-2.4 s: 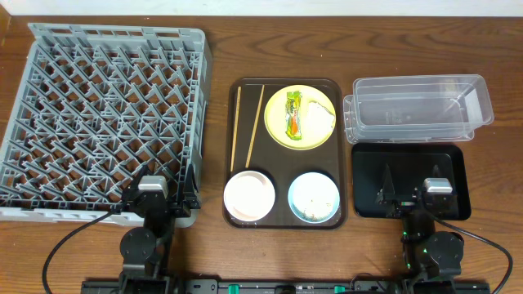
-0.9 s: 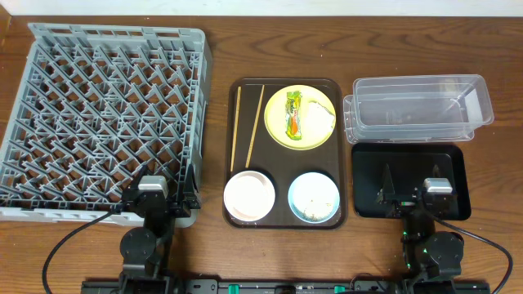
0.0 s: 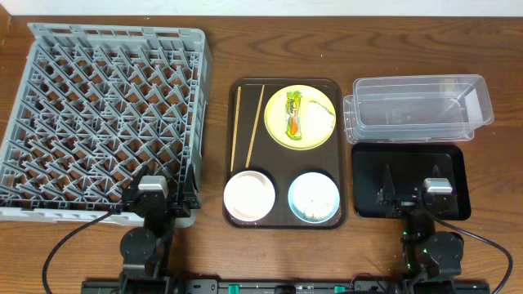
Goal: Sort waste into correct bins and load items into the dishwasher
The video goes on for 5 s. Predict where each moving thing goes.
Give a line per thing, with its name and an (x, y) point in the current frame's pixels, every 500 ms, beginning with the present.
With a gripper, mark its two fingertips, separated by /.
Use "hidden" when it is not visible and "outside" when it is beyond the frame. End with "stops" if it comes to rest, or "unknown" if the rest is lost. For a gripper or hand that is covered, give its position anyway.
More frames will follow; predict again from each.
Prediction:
green and orange snack wrapper: (293, 115) (293, 115) (293, 115) (293, 115) (293, 115) (293, 115) (293, 115) (293, 115) (322, 84) (347, 79) (370, 91)
robot's left gripper: (146, 168)/(189, 168) (146, 168)/(189, 168) (146, 168)/(189, 168) (169, 163)/(210, 173) (164, 147)/(208, 158) (170, 135)/(213, 143) stops
robot's right gripper: (387, 166)/(432, 167) (387, 166)/(432, 167) (387, 166)/(432, 167) (376, 165)/(421, 157) (369, 138)/(413, 122) (337, 86)/(370, 83) (285, 97)/(320, 90) (281, 123)/(302, 121) (299, 114)/(299, 114) (380, 108)/(380, 108) (371, 96)/(375, 97)

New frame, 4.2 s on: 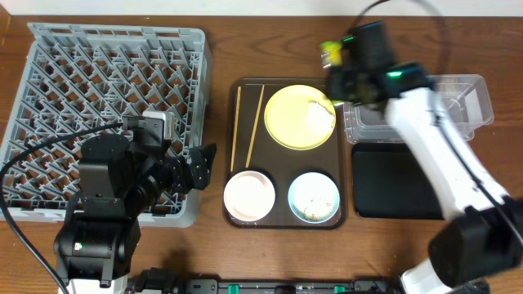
green and orange snack wrapper: (333, 72) (356, 84) (379, 96) (382, 110) (382, 113) (382, 113) (382, 113) (382, 113) (382, 113) hidden (382, 113)
crumpled white napkin: (320, 116) (320, 116) (320, 116) (320, 116) hidden hidden (346, 113) (390, 101) (388, 105) hidden (388, 105)
robot's right gripper: (337, 84)/(337, 84) (375, 110)/(380, 112) (378, 106)/(378, 106) (370, 82)/(381, 92) (283, 106)/(315, 96) (311, 118)/(316, 116) (330, 84)/(330, 84) (394, 79)/(406, 86) (349, 84)/(365, 85) (281, 181)/(297, 177) (286, 199)/(298, 195)

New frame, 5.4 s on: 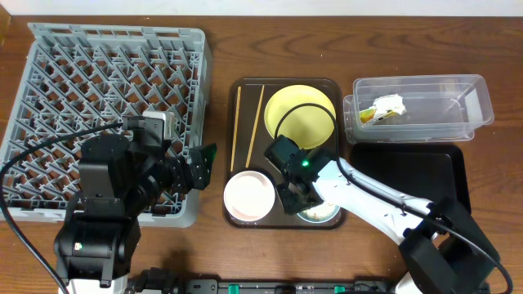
light blue bowl: (316, 198) (326, 193) (336, 163) (378, 157) (374, 155) (388, 151) (388, 151) (389, 151) (389, 152) (377, 155) (332, 164)
rice and food scraps: (316, 202) (327, 197) (338, 167) (387, 167) (386, 179) stops
robot's right gripper: (291, 205)/(303, 201) (304, 199)/(304, 199) (318, 157)/(318, 157) (372, 144)/(372, 144) (378, 148)/(378, 148) (394, 146)/(394, 146) (394, 146)/(394, 146) (394, 147)/(394, 147) (393, 147)/(393, 147) (385, 147)/(385, 147) (312, 165)/(312, 165)

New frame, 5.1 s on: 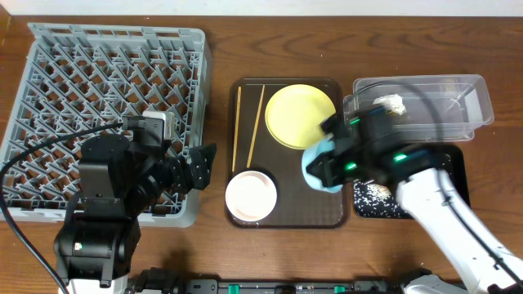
light blue bowl: (324, 166) (319, 175) (315, 183) stops
white cup: (251, 195) (251, 195) (251, 195) (250, 197) (252, 192) (268, 148) (256, 157) (237, 173) (234, 165) (219, 163) (169, 168)
robot's left gripper: (171, 138)/(214, 145) (171, 138)/(214, 145) (177, 145)/(218, 153) (181, 162)/(221, 168) (162, 168)/(203, 164) (191, 142)/(213, 153) (216, 153)/(222, 173) (229, 162)/(232, 183) (233, 166)/(236, 180) (224, 160)/(235, 167) (145, 182)/(171, 174)
robot's right gripper: (308, 172)/(308, 172) (293, 186)/(315, 179) (282, 149)/(303, 143) (259, 187)/(271, 180) (261, 195)/(261, 195) (288, 134)/(288, 134) (271, 140)/(271, 140) (246, 155)/(246, 155) (245, 150)/(245, 150) (251, 144)/(254, 126) (292, 128)/(301, 117)

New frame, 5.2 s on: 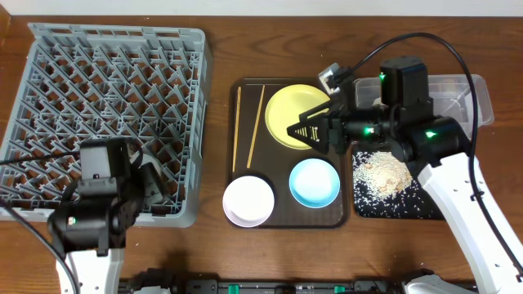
white cup: (145, 170) hidden hidden hidden hidden (93, 190) stops
robot's left gripper: (125, 187)/(153, 176) (87, 191)/(111, 171) (75, 197)/(91, 174) (81, 205)/(97, 165) (146, 154)/(182, 141) (207, 163)/(247, 172) stops
robot's right gripper: (288, 130)/(300, 119) (289, 135)/(301, 123) (290, 140)/(303, 129) (291, 142)/(303, 131) (305, 128)/(327, 121) (315, 125)/(340, 121) (310, 127)/(347, 123) (312, 129)/(350, 125) (336, 108)/(382, 87) (363, 168)/(409, 155) (370, 173)/(414, 163)

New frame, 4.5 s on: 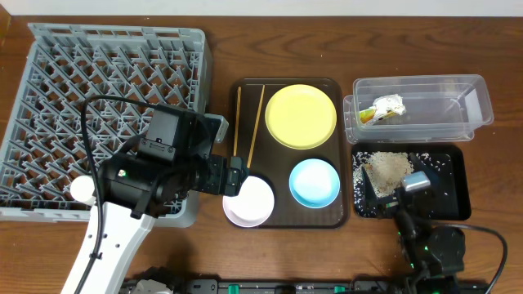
wooden chopstick: (256, 126) (256, 126) (256, 126) (256, 126) (256, 126) (255, 127) (253, 131) (207, 106) (190, 115) (182, 131) (182, 131)
robot's left gripper: (208, 163)/(247, 173) (208, 163)/(247, 173) (208, 163)/(247, 173) (215, 139)/(254, 151) (232, 132)/(261, 137) (243, 141)/(259, 144) (250, 146)/(251, 146) (210, 117)/(212, 117) (170, 130)/(187, 130) (219, 122)/(238, 125) (231, 135)/(247, 137)

